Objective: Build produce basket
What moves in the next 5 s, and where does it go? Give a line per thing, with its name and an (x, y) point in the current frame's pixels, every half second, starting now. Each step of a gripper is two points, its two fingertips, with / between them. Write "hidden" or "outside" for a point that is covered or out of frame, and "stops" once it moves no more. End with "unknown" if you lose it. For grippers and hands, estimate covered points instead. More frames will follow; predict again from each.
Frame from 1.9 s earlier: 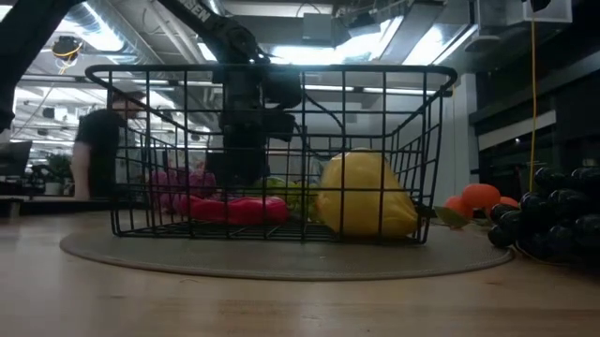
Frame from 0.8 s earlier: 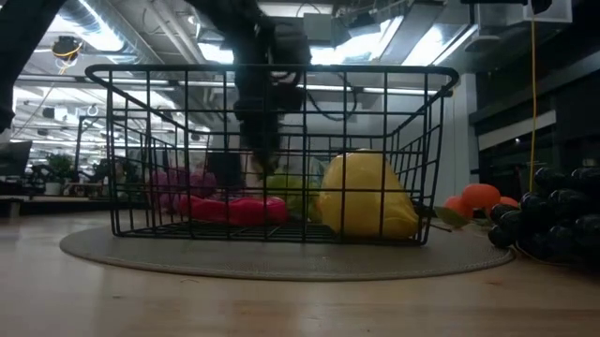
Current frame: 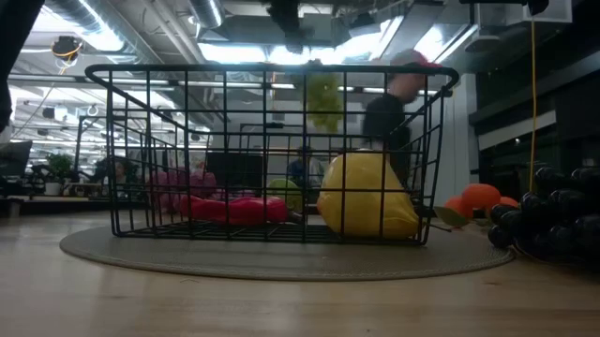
green grape bunch: (323, 96) (302, 42) (286, 47) (264, 195) (261, 196) stops
robot's left gripper: (299, 44)/(299, 44) outside outside outside (226, 19)/(222, 21) (197, 41)/(198, 43) (184, 76)/(183, 78) (183, 84)/(183, 86) (187, 83)/(187, 86) (192, 82)/(192, 85) (192, 82)/(192, 85)
robot's right gripper: outside/(459, 7) outside/(459, 7) outside/(458, 6) outside/(458, 6) (451, 14)/(455, 23) (507, 98)/(511, 114) outside outside outside outside (594, 170)/outside

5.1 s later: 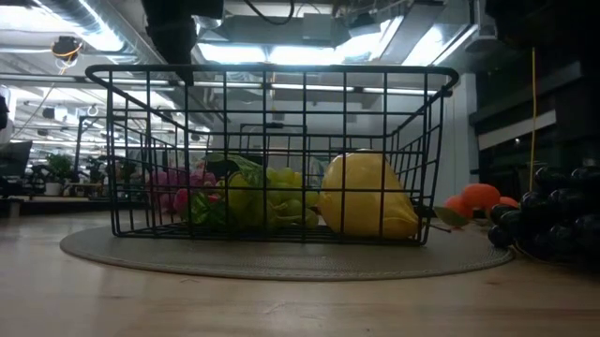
black grape bunch: (553, 215) (553, 215) (553, 214) (549, 160) (518, 82) (399, 48) (337, 49) (329, 79) (339, 163) (333, 163) (333, 163)
robot's left gripper: (192, 82)/(193, 85) (193, 82)/(194, 84) (196, 82)/(196, 85) (195, 83)/(196, 85) (195, 83)/(196, 85) (196, 83)/(197, 85) (196, 83)/(197, 85) (196, 83)/(197, 85) (198, 82)/(199, 84) (200, 82)/(201, 84) (206, 80)/(208, 82)
robot's right gripper: (596, 163)/outside outside (598, 258)/outside outside (526, 93)/(528, 93) (394, 56)/(396, 56) (329, 58)/(332, 59) (319, 65)/(334, 67) (332, 78)/(347, 80) (512, 56)/(516, 64) outside

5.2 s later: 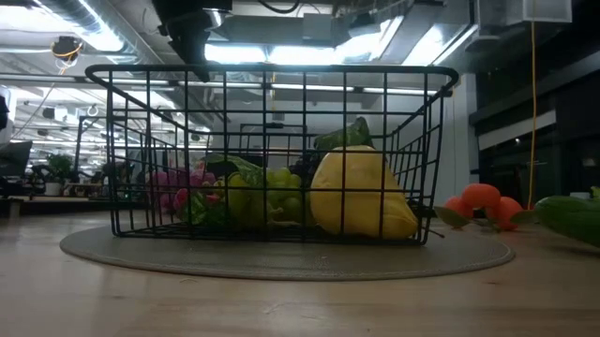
green cucumber: (574, 218) (581, 217) (551, 168) (496, 87) (431, 34) (326, 94) (234, 150) (169, 191) (164, 195) stops
robot's right gripper: outside outside outside (560, 122)/(574, 120) (403, 26)/(414, 31) (286, 42)/(299, 51) (248, 38)/(270, 60) (338, 31)/(355, 33) (378, 92)/(390, 85) (344, 159)/(356, 161) (402, 181)/(413, 180)

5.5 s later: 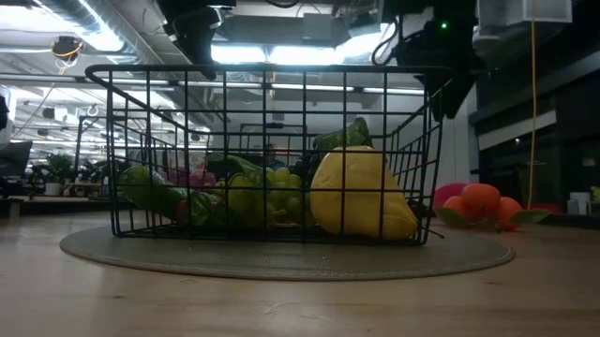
round pink-red vegetable: (456, 200) (460, 200) (460, 200) (460, 200) (465, 200) (479, 199) (481, 195) (435, 130) (377, 71) (313, 27) (236, 26)
robot's left gripper: (212, 78)/(214, 79) (212, 78)/(214, 79) (212, 78)/(214, 79) (212, 78)/(214, 79) (212, 78)/(214, 79) (212, 78)/(214, 79) (212, 78)/(214, 79) (212, 78)/(214, 79) (213, 77)/(215, 79) (196, 65)/(199, 67) (152, 43)/(156, 42)
robot's right gripper: (433, 130)/(445, 127) (410, 147)/(422, 144) (411, 198)/(419, 194) (422, 215)/(426, 210) (427, 222)/(432, 217) (440, 227)/(442, 223) (440, 216)/(440, 215) (393, 144)/(393, 144) (336, 66)/(336, 66) outside outside

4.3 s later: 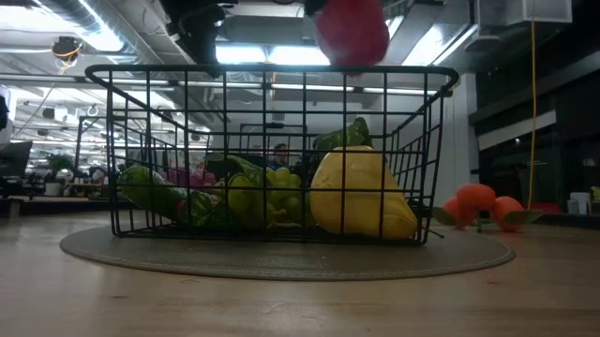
green cucumber: (164, 195) (164, 195) (164, 197) (166, 207) stops
round pink-red vegetable: (352, 34) (256, 17) (238, 73) (258, 154) stops
robot's left gripper: (216, 76)/(218, 77) (162, 42)/(167, 41) (155, 62)/(160, 61) (154, 66)/(159, 65) (160, 64)/(165, 62) stops
robot's right gripper: (305, 19)/(306, 19) outside outside/(218, 2) (330, 5)/(337, 2) (400, 25)/(409, 23) (427, 157)/(442, 163) (459, 215)/(477, 222) (514, 220)/(528, 218) (521, 213)/(538, 213) (493, 205)/(506, 207) (476, 198)/(497, 201)

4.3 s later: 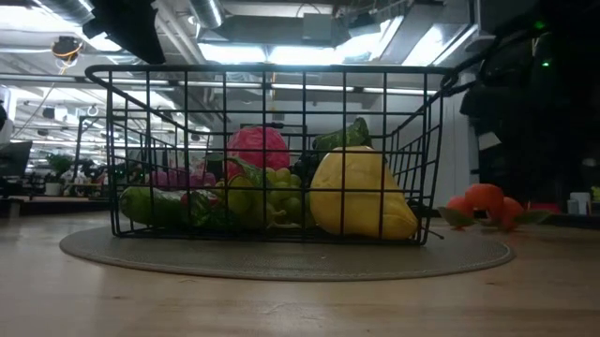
round pink-red vegetable: (258, 154) (258, 154) (258, 154) (258, 154) (258, 154) (258, 154) (258, 154) (252, 156) (242, 158) (233, 160) (233, 160)
cluster of oranges with leaves: (485, 207) (485, 207) (485, 207) (485, 207) (483, 207) (482, 206) (431, 130) (347, 109) (249, 136) (172, 158) (172, 158)
robot's right gripper: (500, 208)/(515, 210) (484, 201)/(499, 203) (466, 203)/(492, 209) (470, 228)/(496, 234) (476, 238)/(500, 241) (489, 240)/(490, 240) (453, 167)/(453, 167) (342, 30)/(342, 30) outside outside outside

